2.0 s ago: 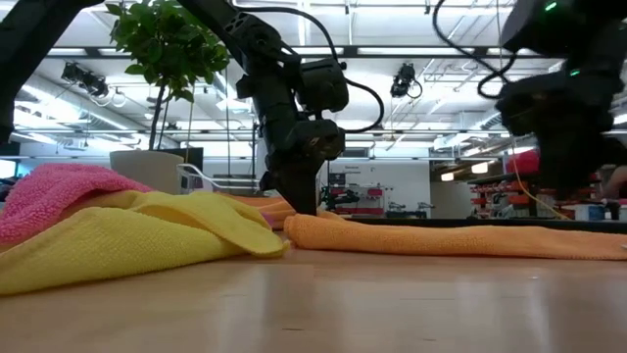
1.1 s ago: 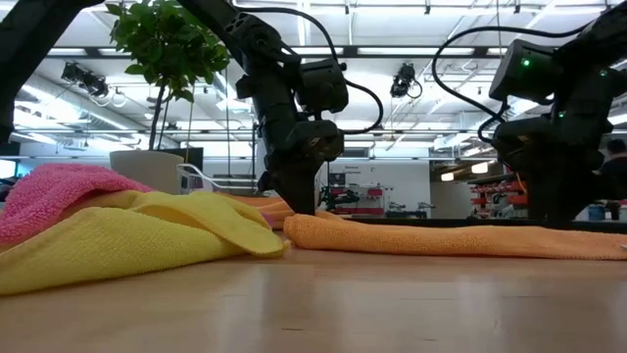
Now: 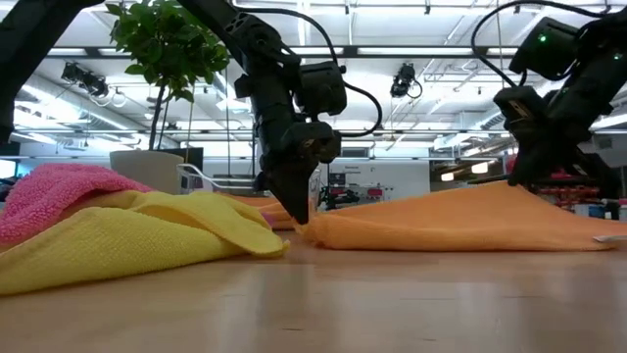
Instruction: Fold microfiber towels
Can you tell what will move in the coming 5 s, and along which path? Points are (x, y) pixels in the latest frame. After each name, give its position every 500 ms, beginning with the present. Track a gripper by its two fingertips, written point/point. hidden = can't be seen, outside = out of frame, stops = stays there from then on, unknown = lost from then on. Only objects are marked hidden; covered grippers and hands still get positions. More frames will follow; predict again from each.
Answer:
orange microfiber towel: (467, 223) (458, 219) (448, 227) (442, 231) (441, 231) (416, 193) (423, 160) (480, 194) (495, 223) (480, 255) (480, 255)
robot's left gripper: (304, 223)/(304, 223) (307, 221)/(307, 221) (316, 216)/(317, 216) (316, 217)/(316, 216) (315, 217)/(315, 216) (331, 146)/(331, 146) (313, 109)/(313, 109) (269, 203)/(269, 202) (293, 196)/(293, 194) (335, 164)/(337, 152) (366, 203)/(367, 201)
robot's right gripper: (513, 186)/(514, 186) (492, 191)/(492, 191) (472, 190)/(477, 194) (461, 205)/(476, 212) (450, 228)/(460, 232) (432, 144)/(432, 144) (496, 85)/(496, 86) outside outside outside outside

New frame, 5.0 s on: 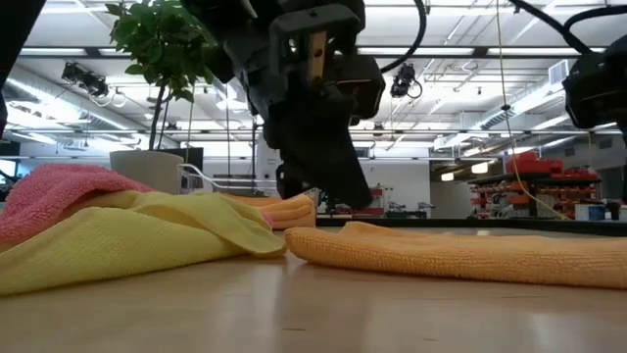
orange microfiber towel: (480, 255) (480, 255) (480, 255) (484, 251) (492, 241) (494, 249) (494, 249) (492, 245) stops
robot's left gripper: (366, 203)/(367, 201) (363, 213)/(374, 188) (362, 214)/(374, 188) (362, 213)/(373, 189) (363, 213)/(372, 190) (362, 213)/(370, 192) (445, 171)/(455, 152) (421, 230)/(426, 224) (407, 218)/(408, 218) (406, 253)/(407, 252) (409, 253)/(411, 252)
robot's right gripper: outside outside outside outside outside outside outside (594, 241)/(595, 241) (595, 217)/(608, 219) outside outside

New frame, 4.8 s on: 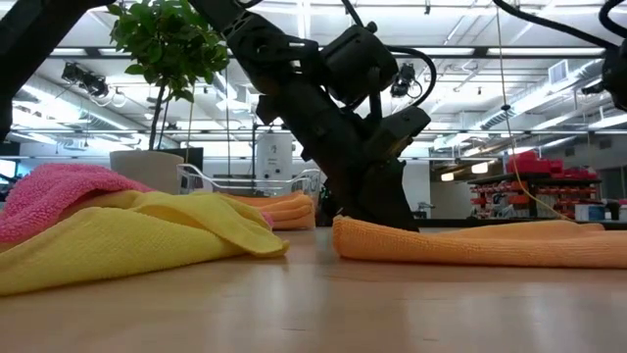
orange microfiber towel: (495, 244) (495, 244) (495, 244) (502, 245) (509, 246) (508, 247) (507, 247) (505, 245) (499, 244) (493, 243) (485, 243)
robot's left gripper: (411, 252)/(411, 251) (409, 254)/(410, 253) (409, 254)/(409, 254) (406, 254)/(407, 253) (405, 254)/(407, 253) (406, 254)/(408, 253) (408, 254)/(409, 254) (407, 180)/(409, 177) (395, 233)/(396, 232) (390, 244)/(392, 242) (363, 158)/(363, 158)
robot's right gripper: outside outside outside outside outside outside outside (594, 212)/(594, 212) (560, 209)/(560, 209) (521, 234)/(521, 234) (451, 159)/(451, 159)

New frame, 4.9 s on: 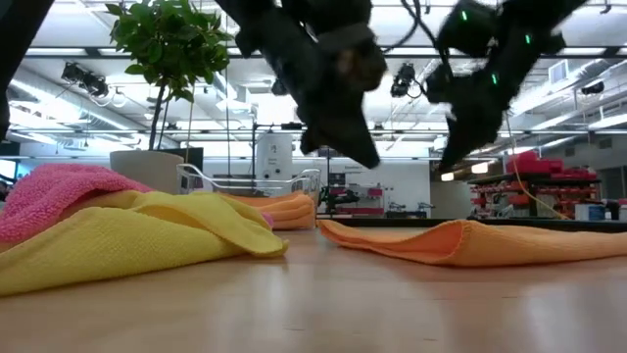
orange microfiber towel: (485, 243) (485, 243) (489, 245) (498, 246) (500, 246) (500, 246) (508, 248) (519, 249) (529, 251) (534, 253) (534, 253)
robot's left gripper: (375, 160)/(376, 160) (378, 200)/(378, 200) (368, 246)/(368, 245) (387, 246)/(390, 244) (422, 174)/(424, 171) (367, 202)/(367, 202) (370, 215)/(370, 215) (365, 247)/(366, 247) (377, 249)/(377, 248) (424, 138)/(424, 137) (450, 199)/(419, 220)
robot's right gripper: (443, 172)/(443, 172) (580, 213)/(580, 213) (593, 236)/(593, 236) (492, 215)/(492, 215) (551, 195)/(551, 195) outside outside outside outside outside outside

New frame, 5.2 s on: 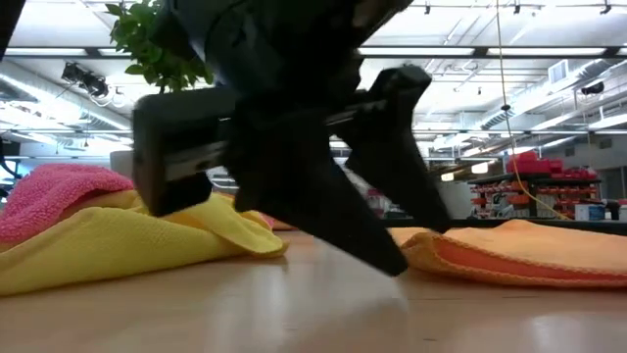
orange microfiber towel: (534, 253) (535, 253) (536, 255) (536, 255) (536, 255) (537, 255) (541, 202) (537, 185) (518, 220) (512, 229) (511, 235)
robot's left gripper: (450, 224)/(405, 263) (447, 241)/(427, 260) (436, 269)/(434, 271) (436, 269)/(433, 271) (436, 269)/(433, 272) (437, 266)/(436, 267) (448, 91)/(449, 88) (420, 122)/(421, 120) (385, 180)/(387, 179) (382, 183)/(383, 183) (362, 193)/(378, 187)
robot's right gripper: outside outside outside outside outside outside outside outside (596, 187)/(596, 187) (564, 201)/(564, 201) (570, 201)/(580, 205)

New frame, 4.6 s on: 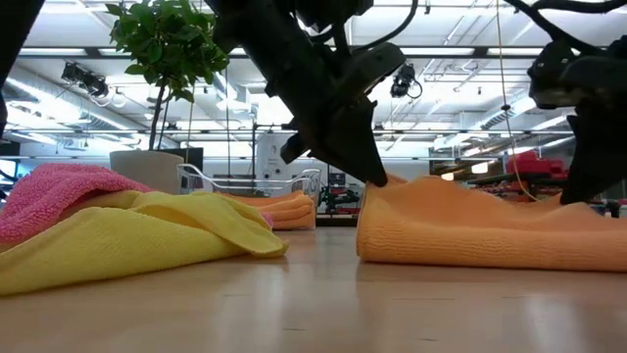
orange microfiber towel: (511, 229) (510, 237) (509, 244) (511, 243) (511, 243) (474, 240) (423, 232) stops
robot's left gripper: (381, 184)/(384, 182) (367, 191)/(383, 182) (381, 228)/(382, 228) (377, 232)/(378, 231) (406, 200)/(407, 199) (388, 247)/(389, 246) (364, 189)/(366, 188) (379, 156)/(380, 155) (357, 176)/(369, 167) (345, 214)/(361, 201) (353, 220)/(370, 210)
robot's right gripper: (568, 203)/(569, 203) (563, 187)/(574, 194) (570, 219)/(570, 219) (544, 216)/(544, 216) (559, 211)/(559, 211) (560, 237)/(560, 237) (518, 181)/(519, 182) (458, 153)/(459, 154) (486, 168)/(490, 177) (525, 158)/(535, 169) (501, 197)/(529, 219)

